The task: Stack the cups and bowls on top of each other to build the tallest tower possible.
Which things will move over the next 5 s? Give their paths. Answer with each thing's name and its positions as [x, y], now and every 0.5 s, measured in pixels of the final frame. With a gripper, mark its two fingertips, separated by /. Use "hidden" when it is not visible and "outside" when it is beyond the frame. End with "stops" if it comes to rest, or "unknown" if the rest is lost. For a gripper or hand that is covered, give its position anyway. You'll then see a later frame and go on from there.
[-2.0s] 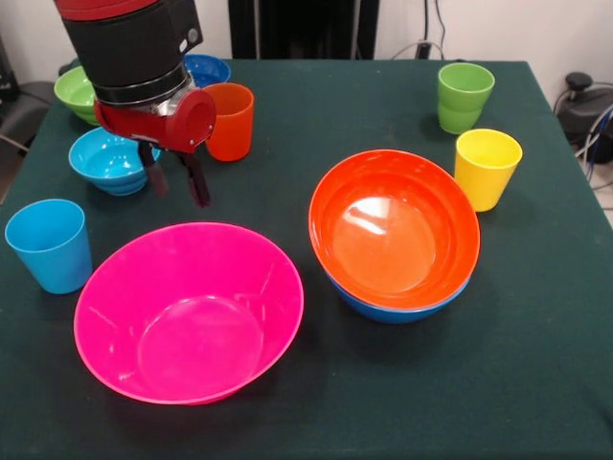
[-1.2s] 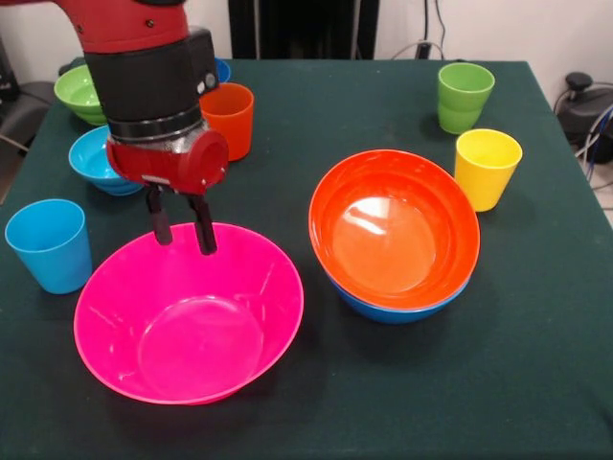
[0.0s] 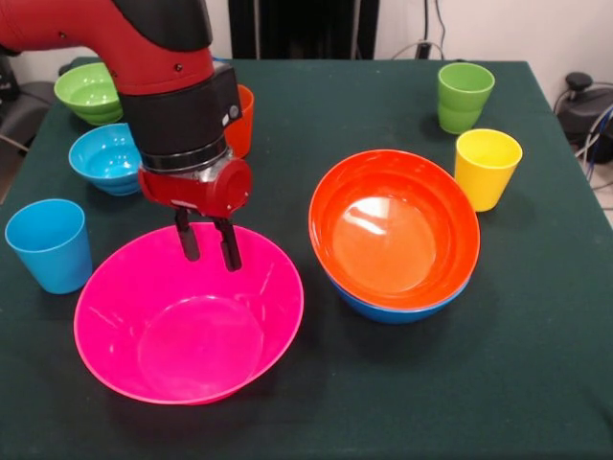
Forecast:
gripper: [232, 273]/[202, 265] [217, 250]/[186, 241] [209, 232]/[178, 224] [189, 227]/[158, 218] [159, 221]/[122, 217] [134, 236]/[92, 236] [126, 273]/[79, 272] [158, 281]/[111, 281] [185, 291]/[143, 292] [209, 290]/[172, 292] [193, 270]/[152, 272]

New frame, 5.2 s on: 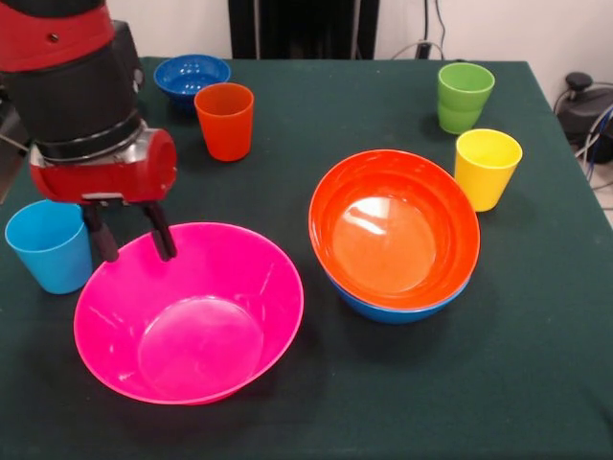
gripper: [167, 258]/[125, 259] [106, 245]/[65, 244] [58, 245]/[12, 241] [16, 266]/outside [24, 272]/outside [46, 276]/outside [59, 276]/[8, 274] [60, 276]/[10, 274] [65, 273]/[14, 272] [73, 271]/[22, 270] [88, 270]/[38, 269]

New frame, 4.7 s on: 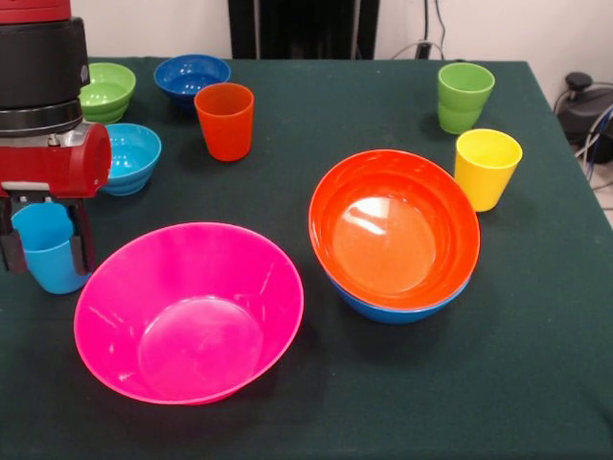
large pink bowl: [189, 313] [189, 313] [189, 313] [189, 313] [189, 313] [189, 313] [174, 316] [136, 324] [94, 340] [46, 360] [21, 371]
gripper: [85, 270]/[35, 269] [96, 268]/[45, 268] [116, 266]/[64, 266] [125, 275]/[74, 276] [126, 279]/[74, 279] [147, 290]/[99, 291] [149, 324]/[105, 324] [126, 382]/[87, 379] [97, 421]/[59, 415] [43, 447]/[4, 441] [15, 432]/outside

